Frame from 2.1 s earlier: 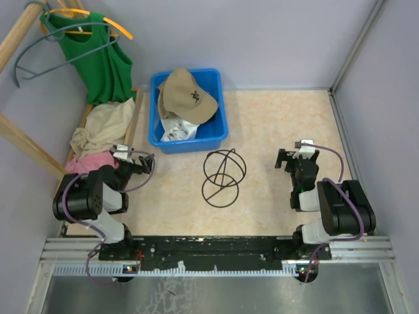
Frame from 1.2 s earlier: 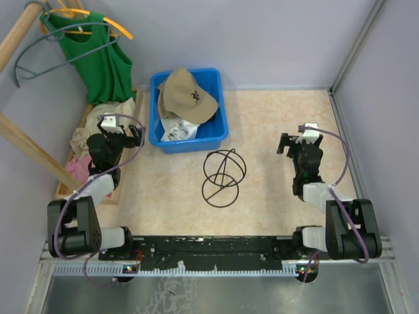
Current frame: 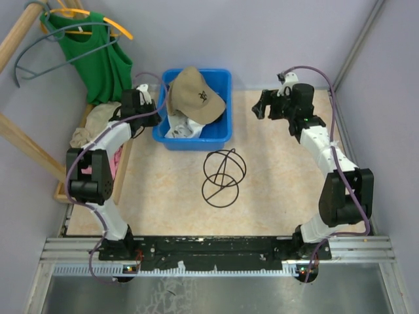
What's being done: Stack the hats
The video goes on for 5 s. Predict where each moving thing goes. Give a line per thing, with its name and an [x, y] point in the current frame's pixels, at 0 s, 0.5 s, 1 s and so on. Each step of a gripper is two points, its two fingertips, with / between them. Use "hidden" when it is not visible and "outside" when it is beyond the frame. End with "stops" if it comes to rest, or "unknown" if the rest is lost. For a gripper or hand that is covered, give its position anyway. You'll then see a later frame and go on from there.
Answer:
blue plastic bin: [194, 109] [215, 113] [221, 114] [220, 115] [220, 112] [224, 104] [232, 103] [255, 103] [286, 102] [286, 100] [279, 96]
tan baseball cap: [196, 96] [222, 105] [226, 105] [226, 107] [226, 105] [230, 97] [238, 97] [262, 99] [294, 98] [294, 94] [285, 90]
tan baseball cap: [188, 97] [215, 101] [221, 103] [221, 104] [220, 106] hidden hidden hidden hidden hidden hidden
white cap: [185, 125] [195, 125] [200, 126] [199, 127] [198, 121] [199, 108] [206, 106] [230, 102] [260, 99] [259, 98] [251, 94]
black cap: [206, 107] [232, 118] [238, 117] [238, 118] [238, 115] [243, 106] [251, 107] [275, 110] [304, 111] [304, 107] [294, 103]
robot's left gripper: [159, 120]/[162, 119] [177, 106]/[179, 107] [184, 90]/[188, 94] [174, 82]/[189, 92] [164, 83]/[180, 87] [164, 98]/[180, 99] [166, 98]/[182, 98] [167, 101]/[183, 102] [167, 102]/[183, 103] [167, 105]/[182, 106] [167, 100]/[183, 102]
robot's right gripper: [253, 108]/[270, 106] [254, 91]/[270, 90] [265, 102]/[283, 102] [265, 105]/[280, 106] [266, 104]/[269, 106] [273, 107]/[275, 110] [275, 110]/[277, 113] [297, 122]/[298, 126] [329, 124]/[330, 127] [328, 105]/[337, 118] [322, 97]/[331, 108]

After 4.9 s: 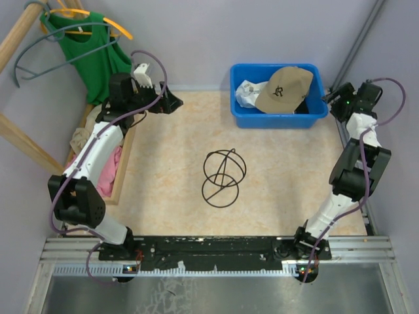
tan baseball cap: [285, 90] [285, 90] [283, 91] [282, 89] [288, 88] [301, 78] [289, 88] [280, 100] [279, 103] [280, 103] [287, 93]
tan baseball cap: hidden hidden hidden hidden hidden [294, 72] [281, 86] [275, 89] stops
robot's left gripper: [167, 100]/[182, 102] [169, 101]/[184, 103] [169, 100]/[184, 103] [168, 96]/[184, 99] [179, 83]/[192, 87] [194, 82]/[204, 86] [200, 84]/[209, 88] [200, 90]/[209, 94] [199, 91]/[208, 95] [199, 91]/[208, 95] [203, 83]/[211, 86]
robot's right gripper: [321, 98]/[330, 110] [321, 86]/[332, 97] [293, 81]/[304, 89] [290, 78]/[298, 85] [302, 79]/[302, 80] [315, 69]/[315, 70] [308, 66]/[313, 71] [295, 73]/[311, 81] [279, 91]/[300, 96] [287, 97]/[290, 97] [295, 84]/[296, 85]

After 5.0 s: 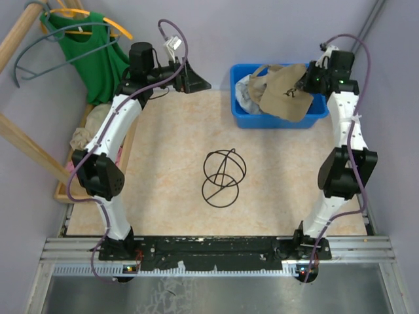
tan baseball cap: [287, 93] [264, 84] [242, 98] [237, 103] [234, 105] [230, 110] [229, 101] [215, 77] [213, 73] [212, 74] [203, 86]
robot's left gripper: [202, 83]/[211, 86] [207, 86]/[212, 85] [208, 89]/[210, 85] [211, 97]/[213, 92] [212, 97]/[214, 94] [222, 100]/[222, 100] [220, 87]/[220, 87] [210, 64]/[210, 64] [210, 64]/[210, 64] [209, 67]/[209, 67] [154, 69]/[163, 64]
robot's right gripper: [295, 85]/[296, 85] [276, 75]/[276, 75] [251, 89]/[251, 89] [244, 93]/[244, 93] [238, 95]/[239, 95] [234, 97]/[235, 97] [237, 95]/[245, 95] [265, 92]/[266, 101] [250, 95]/[248, 106] [239, 87]/[239, 89] [234, 90]/[234, 91]

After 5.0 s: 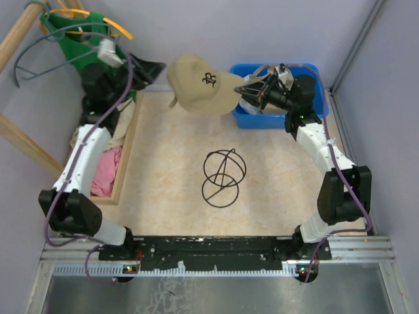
tan baseball cap: [203, 85] [200, 112] [208, 157] [227, 166] [224, 172] [224, 163] [223, 154] [223, 148] [214, 148] stops
black wire hat stand: [223, 178] [223, 178] [223, 178] [220, 179] [213, 179] [213, 171] [213, 162] [213, 156] stops
robot's left gripper: [156, 69]/[165, 64] [138, 104]/[150, 94] [153, 127]/[163, 118] [170, 157]/[179, 150] [182, 178]/[185, 176] [192, 189]/[193, 189] [197, 173]/[198, 173] [198, 168]/[199, 167] [189, 163]/[191, 161] [176, 144]/[183, 140] [166, 139]/[174, 133]
robot's right gripper: [234, 90]/[234, 90] [234, 107]/[234, 108] [244, 148]/[244, 149] [259, 165]/[259, 165] [257, 175]/[257, 175] [257, 161]/[257, 161] [258, 148]/[258, 148] [257, 142]/[262, 148] [260, 133]/[266, 140] [278, 85]/[293, 95] [295, 83]/[313, 91]

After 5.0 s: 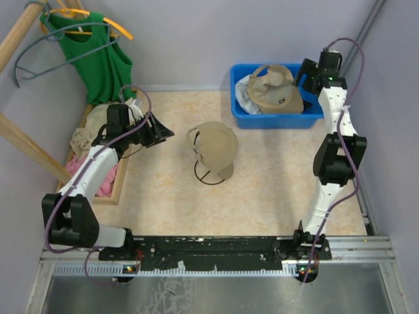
tan baseball cap: [275, 90] [275, 90] [278, 90] [274, 68] [248, 56] [237, 64] [229, 71] [218, 59] [188, 38] [195, 45] [193, 45]
white cap: [253, 94] [253, 94] [253, 94] [253, 94] [253, 94] [253, 94] [253, 94] [253, 94] [253, 94] [261, 94] [263, 94]
robot's left gripper: [166, 139]/[174, 133] [166, 132]/[173, 127] [163, 112]/[171, 106] [174, 67]/[180, 60] [204, 76]/[209, 69] [213, 86]/[220, 79] [221, 86]/[222, 85] [216, 70]/[216, 70] [195, 52]/[195, 52] [206, 60]/[206, 60] [205, 60]/[205, 60]
robot's right gripper: [295, 83]/[314, 91] [294, 89]/[310, 98] [292, 102]/[292, 102] [294, 71]/[295, 71] [265, 72]/[265, 72] [262, 74]/[263, 74] [246, 80]/[247, 80] [245, 74]/[251, 78] [249, 75]/[242, 87] [233, 77]/[223, 89] [218, 80]/[211, 89]

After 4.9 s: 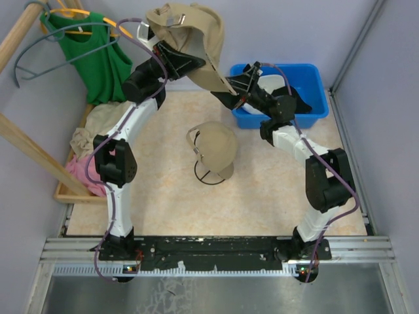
tan baseball cap: [192, 44] [193, 45] [193, 47] [193, 51] [192, 51] [195, 56] [193, 70] [215, 58] [228, 81] [232, 89] [232, 94]
robot's left gripper: [205, 61]/[205, 61] [204, 61]/[204, 61] [203, 63]/[203, 63] [198, 62]/[198, 62] [197, 61]/[197, 61] [201, 65]/[201, 65] [193, 70]/[189, 75] [186, 89]/[185, 91] [184, 121]/[186, 121] [187, 140]/[194, 138] [192, 143]/[197, 141]
robot's right gripper: [218, 80]/[211, 89] [218, 80]/[210, 90] [220, 79]/[210, 94] [233, 78]/[215, 95] [231, 80]/[213, 97] [223, 83]/[215, 92] [221, 84]/[221, 84] [252, 56]/[251, 56] [265, 79]/[265, 79] [267, 85]/[267, 85] [267, 90]/[266, 91]

